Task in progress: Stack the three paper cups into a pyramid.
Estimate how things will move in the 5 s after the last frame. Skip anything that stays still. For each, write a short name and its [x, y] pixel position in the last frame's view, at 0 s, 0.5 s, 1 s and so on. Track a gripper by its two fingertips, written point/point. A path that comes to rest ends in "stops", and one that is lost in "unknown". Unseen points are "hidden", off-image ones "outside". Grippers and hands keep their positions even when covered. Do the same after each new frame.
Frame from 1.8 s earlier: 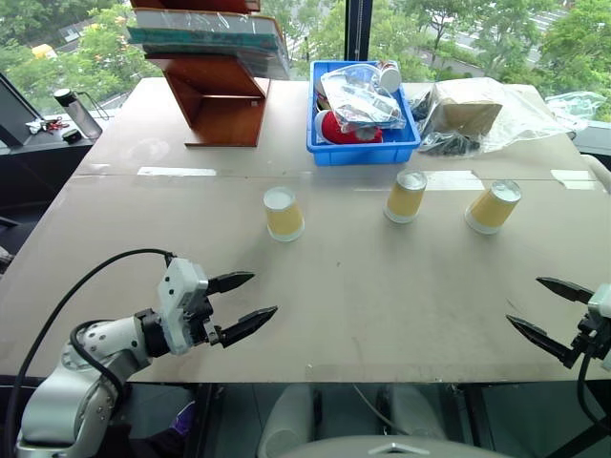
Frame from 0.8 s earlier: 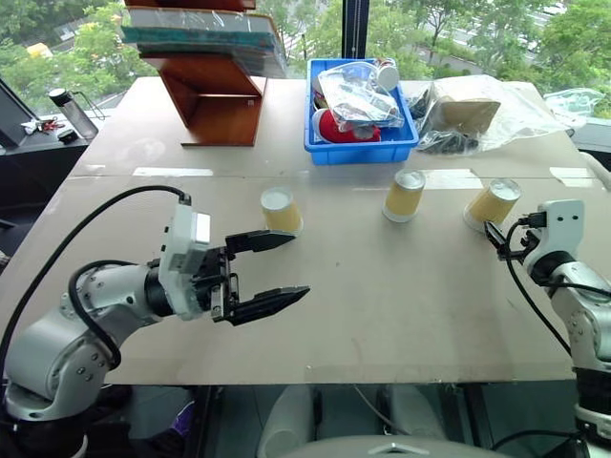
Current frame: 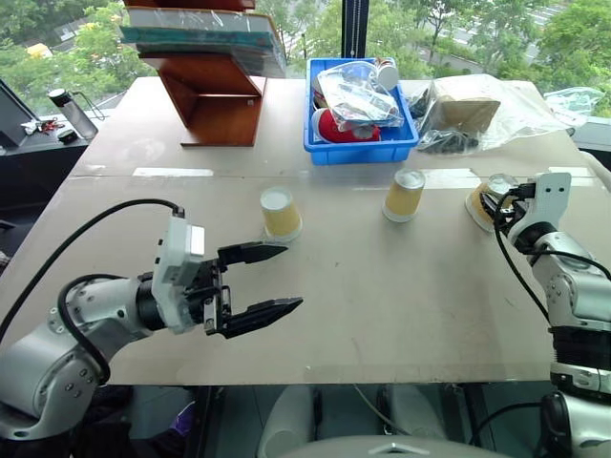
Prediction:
yellow paper cup: [492, 203] [442, 273] [413, 271] [407, 274] stops
yellow paper cup: [283, 214] [283, 214] [283, 214] [283, 214] [283, 214] [283, 214] [286, 212] [289, 210] [293, 211] [307, 218] [343, 252]
left gripper: [288, 247]/[304, 300] [265, 268]/[281, 316] [265, 271]/[279, 317] [265, 271]/[280, 318] [263, 253]/[285, 293] [247, 233]/[275, 261] [253, 213]/[283, 235] [271, 198]/[298, 218] [281, 194]/[306, 213] [295, 201]/[318, 219] [335, 231]/[352, 257]
right gripper: [507, 191]/[480, 194] [459, 254]/[435, 280] [427, 255]/[406, 280] [425, 252]/[400, 292] [439, 228]/[416, 271] [452, 217]/[429, 262] [471, 223]/[449, 273] [489, 234]/[466, 287] [493, 230]/[470, 287] [493, 223]/[471, 283] [490, 231]/[467, 289]

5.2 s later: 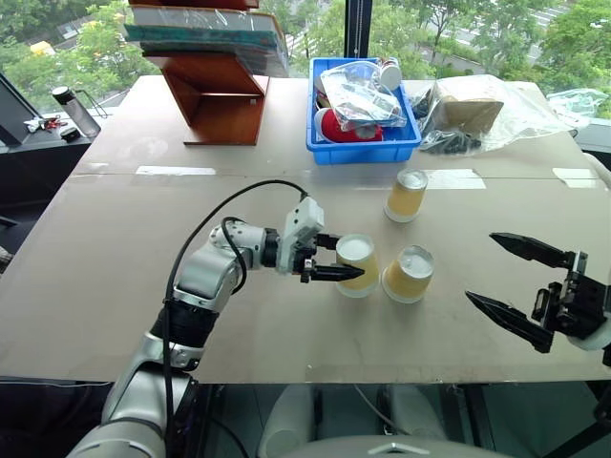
yellow paper cup: [357, 265] [362, 272] [366, 277] stops
yellow paper cup: [405, 197] [405, 197] [405, 197] [405, 197] [404, 194] [401, 193] [398, 191] [402, 193] [418, 204] [402, 245] [399, 250]
left gripper: [350, 243]/[366, 272] [361, 245]/[372, 281] [369, 247]/[376, 287] [327, 245]/[337, 291] [280, 249]/[296, 293] [276, 251]/[294, 296] [269, 245]/[286, 294] [271, 243]/[289, 293] [284, 249]/[301, 299] [284, 264]/[290, 320] [284, 261]/[292, 317]
right gripper: [489, 235]/[465, 292] [488, 238]/[463, 295] [488, 240]/[462, 297] [462, 180]/[429, 216] [425, 176]/[397, 198] [415, 177]/[389, 196] [410, 177]/[387, 193] [416, 178]/[394, 198] [435, 181]/[412, 217] [416, 216]/[396, 260] [411, 219]/[392, 265]

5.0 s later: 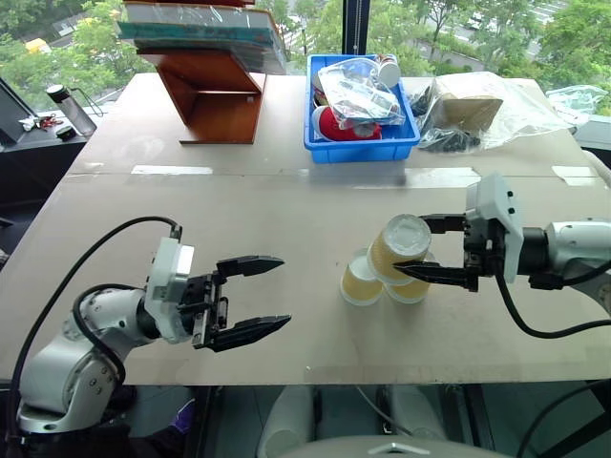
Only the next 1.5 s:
left gripper: [284, 261]/[292, 317] [286, 263]/[293, 317] [276, 266]/[285, 320] [264, 267]/[279, 314]
right gripper: [411, 219]/[392, 265] [415, 213]/[397, 272] [436, 211]/[424, 265] [486, 229]/[474, 280]

